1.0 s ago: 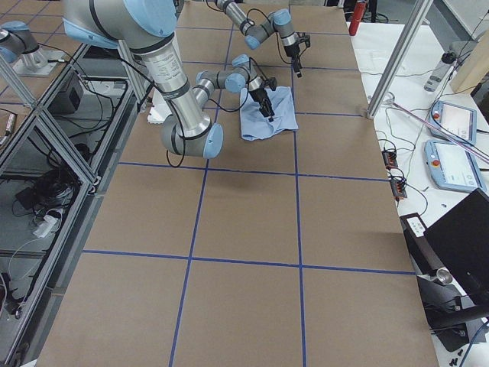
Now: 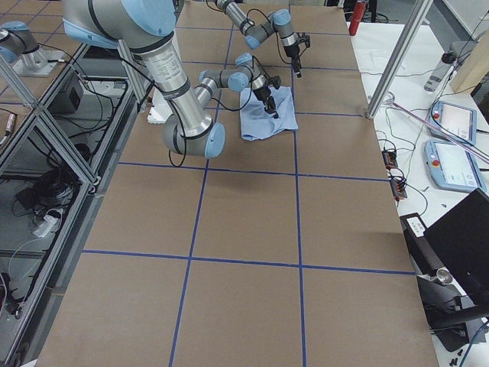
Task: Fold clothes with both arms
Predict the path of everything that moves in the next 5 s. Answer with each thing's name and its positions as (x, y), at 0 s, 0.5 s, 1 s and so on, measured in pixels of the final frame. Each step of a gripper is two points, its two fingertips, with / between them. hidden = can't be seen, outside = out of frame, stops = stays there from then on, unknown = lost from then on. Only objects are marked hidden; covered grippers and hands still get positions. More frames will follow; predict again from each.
robot's left gripper: (300, 71)/(300, 78) (300, 71)/(300, 78) (300, 71)/(300, 78) (300, 71)/(300, 78) (300, 71)/(300, 78) (300, 71)/(300, 78) (300, 71)/(300, 78) (299, 68)/(298, 75) (290, 42)/(287, 50) (292, 1)/(285, 10) outside
robot's right gripper: (278, 118)/(278, 118) (289, 121)/(289, 121) (294, 120)/(294, 122) (290, 108)/(290, 116) (281, 113)/(281, 122) (285, 122)/(285, 129) (302, 133)/(302, 141) (312, 122)/(313, 134) (310, 127)/(315, 141) (306, 164)/(313, 184) (278, 207)/(279, 231)

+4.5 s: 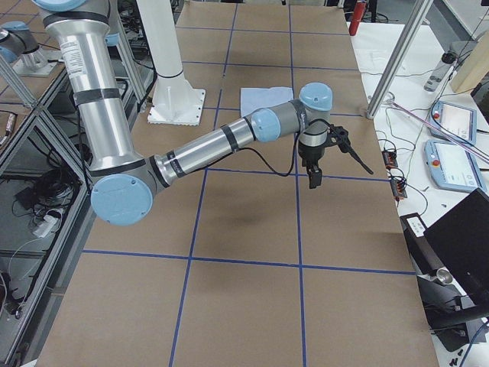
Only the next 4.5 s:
robot's left gripper: outside/(284, 8) outside outside outside stops
robot's right gripper: (305, 166)/(312, 186) (276, 208)/(277, 233) (262, 223)/(262, 249) (258, 227)/(257, 252) (252, 230)/(251, 256) (250, 231)/(249, 258) (250, 231)/(249, 258) (251, 231)/(251, 257) stops

